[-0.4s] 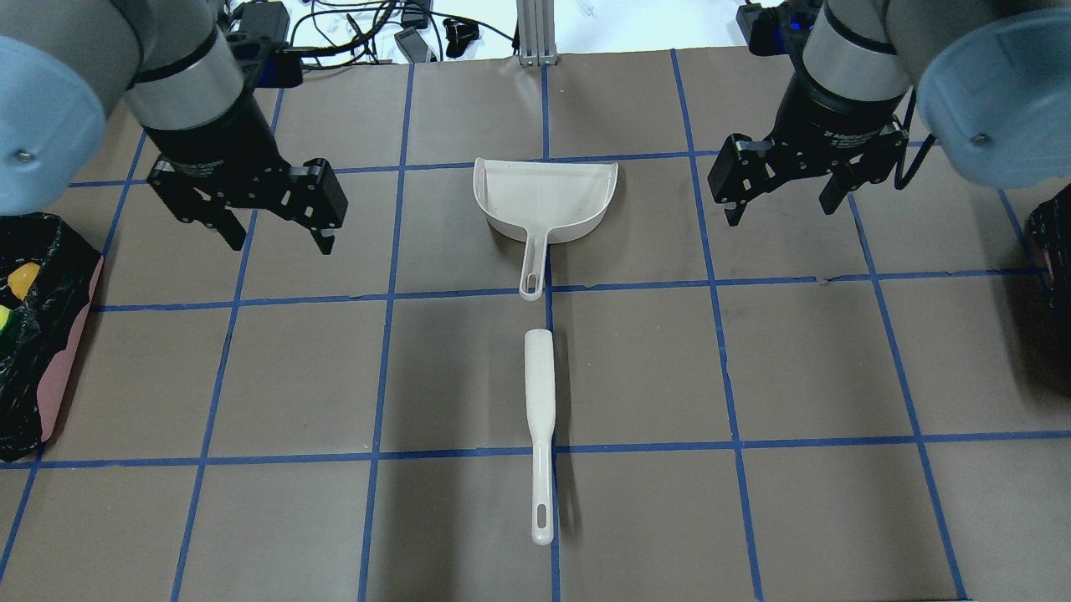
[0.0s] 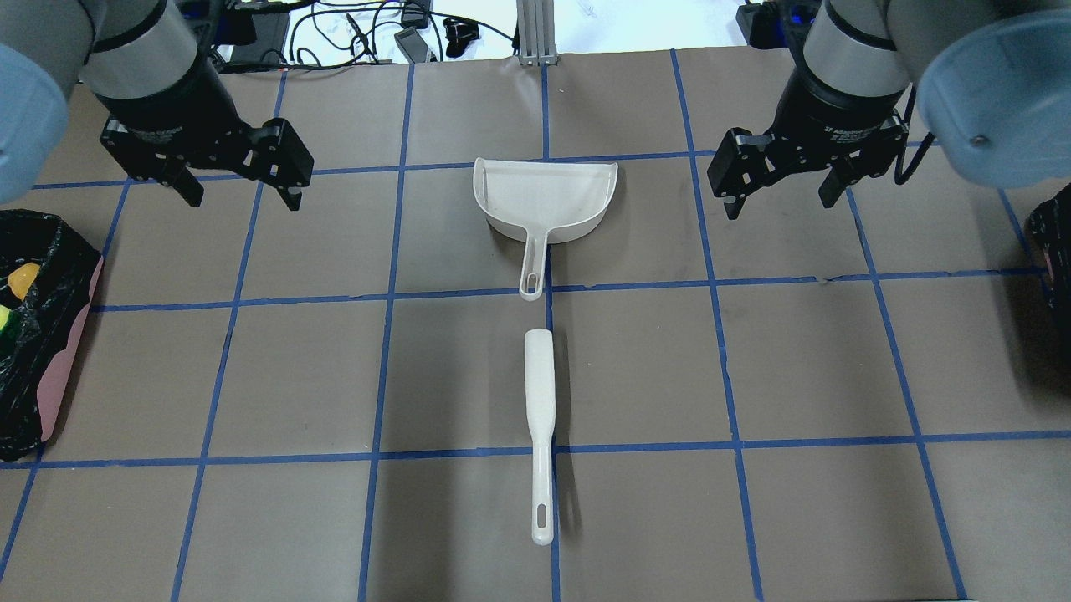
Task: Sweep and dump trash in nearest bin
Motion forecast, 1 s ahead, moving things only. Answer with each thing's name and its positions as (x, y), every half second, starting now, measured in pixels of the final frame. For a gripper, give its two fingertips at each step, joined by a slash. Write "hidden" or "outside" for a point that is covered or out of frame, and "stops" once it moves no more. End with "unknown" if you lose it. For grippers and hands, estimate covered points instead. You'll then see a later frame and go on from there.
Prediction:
robot's left gripper: (206, 203)/(292, 206) (221, 163)/(310, 158) (235, 166)/(322, 158)

